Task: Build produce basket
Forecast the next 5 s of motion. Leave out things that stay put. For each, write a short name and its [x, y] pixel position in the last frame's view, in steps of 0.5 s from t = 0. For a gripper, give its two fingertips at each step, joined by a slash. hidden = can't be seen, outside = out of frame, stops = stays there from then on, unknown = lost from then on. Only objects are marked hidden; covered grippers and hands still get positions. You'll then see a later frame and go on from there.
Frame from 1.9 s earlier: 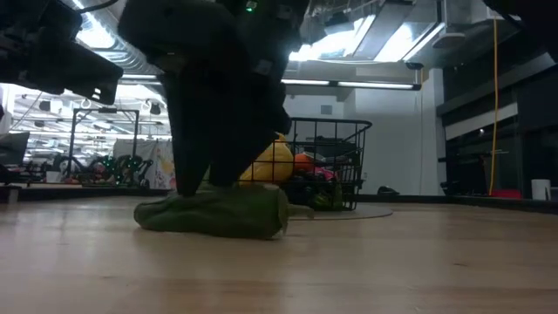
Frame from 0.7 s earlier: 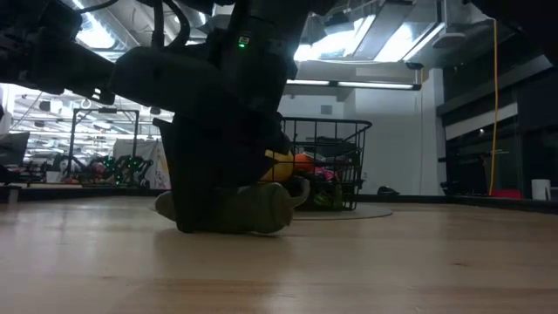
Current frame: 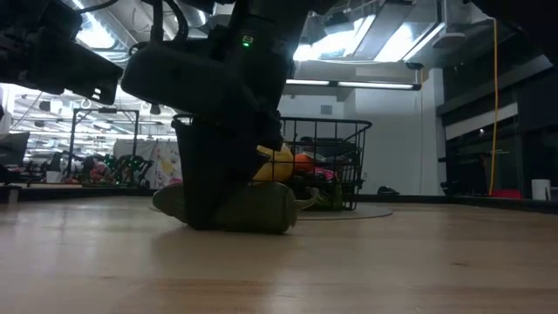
green zucchini: [228, 207] [266, 149] [320, 68] hidden hidden hidden hidden hidden [218, 160] stops
robot's right gripper: [205, 220]/[209, 218] [244, 160]/[245, 159] [301, 81]/[300, 83] outside outside outside outside outside outside outside outside

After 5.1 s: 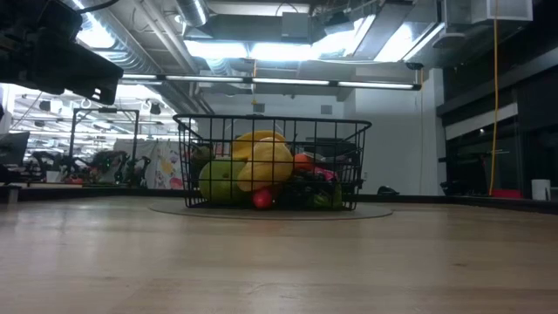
robot's right gripper: outside outside [438, 13]/[422, 34] [442, 41]/[425, 56] [440, 50]/[424, 62] [437, 56]/[421, 65] [441, 63]/[422, 69] stops

